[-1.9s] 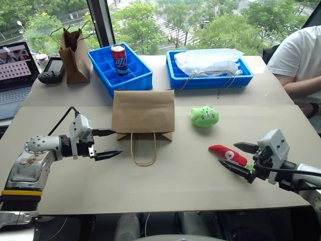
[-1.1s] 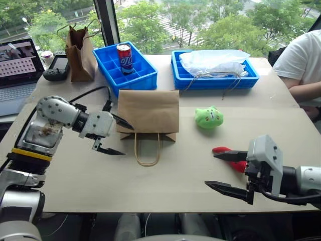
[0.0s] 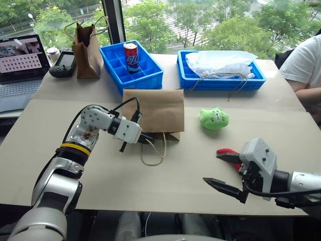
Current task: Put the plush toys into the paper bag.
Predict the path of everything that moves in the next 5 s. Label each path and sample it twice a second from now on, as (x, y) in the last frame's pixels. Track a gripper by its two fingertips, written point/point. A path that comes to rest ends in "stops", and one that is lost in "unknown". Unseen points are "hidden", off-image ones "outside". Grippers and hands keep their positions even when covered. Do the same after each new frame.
brown paper bag: (153, 115) (153, 112) (156, 112) (154, 114) (152, 113) (156, 110) (158, 110) (159, 111) (161, 112) (163, 113) (163, 114)
red chili plush toy: (240, 161) (235, 158) (238, 159) (238, 160) (238, 160) (238, 160) (234, 149) (230, 135) (206, 128) (173, 123) hidden
left gripper: (155, 141)/(153, 144) (165, 125)/(165, 129) (171, 126)/(171, 129) (170, 115)/(170, 119) (167, 95)/(167, 98) (171, 96)/(170, 99) (175, 99)/(175, 101) (180, 102)/(180, 104) (185, 104)/(184, 106) (189, 105)/(189, 108) (190, 106)/(190, 108)
right gripper: (216, 156)/(203, 178) (195, 147)/(179, 159) (170, 128)/(164, 134) (168, 128)/(164, 133) (174, 128)/(169, 132) (187, 126)/(179, 133) (206, 128)/(199, 135) (225, 131)/(221, 136) (214, 131)/(212, 136) (176, 125)/(173, 130) (197, 120)/(186, 130)

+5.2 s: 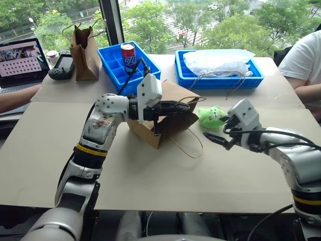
brown paper bag: (162, 114) (163, 114) (165, 114) (166, 117) (168, 116) (171, 119) (175, 122) (168, 114) (162, 113) (157, 113) (153, 110)
green cat plush toy: (213, 117) (214, 118) (211, 122) (187, 133) (176, 126) (181, 123) (186, 120) (177, 113) (165, 111) (155, 112) (150, 112)
left gripper: (190, 106)/(189, 108) (189, 107)/(188, 110) (190, 108)/(189, 111) (196, 112)/(196, 114) (194, 110)/(194, 113) (200, 103)/(199, 105) (205, 95)/(205, 98) (185, 86)/(185, 89) (179, 93)/(179, 96) (167, 90)/(168, 95) (147, 67)/(155, 83)
right gripper: (219, 118)/(203, 133) (227, 106)/(218, 114) (214, 118)/(211, 122) (188, 129)/(184, 133) (183, 116)/(173, 127) (207, 128)/(195, 139) (232, 139)/(216, 152) (241, 137)/(227, 148) (206, 95)/(205, 98) (185, 85)/(184, 88) (188, 105)/(187, 107)

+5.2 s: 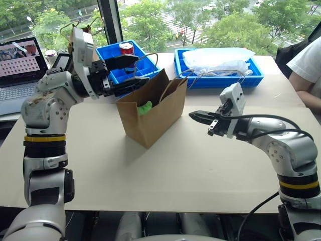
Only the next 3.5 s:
brown paper bag: (152, 109) (153, 109) (155, 110) (156, 111) (157, 112) (163, 107) (168, 120) (175, 143)
left gripper: (139, 58)/(149, 78) (118, 92)/(130, 107) (123, 108)/(137, 122) (134, 113)/(147, 126) (141, 116)/(152, 128) (143, 112)/(147, 117) (144, 119)/(146, 121) (145, 133)/(146, 136)
right gripper: (190, 113)/(189, 115) (188, 114)/(187, 116) (172, 112)/(171, 114) (158, 111)/(157, 112) (155, 112)/(154, 114) (167, 115)/(166, 117) (191, 130)/(190, 132) (224, 153)/(223, 155)

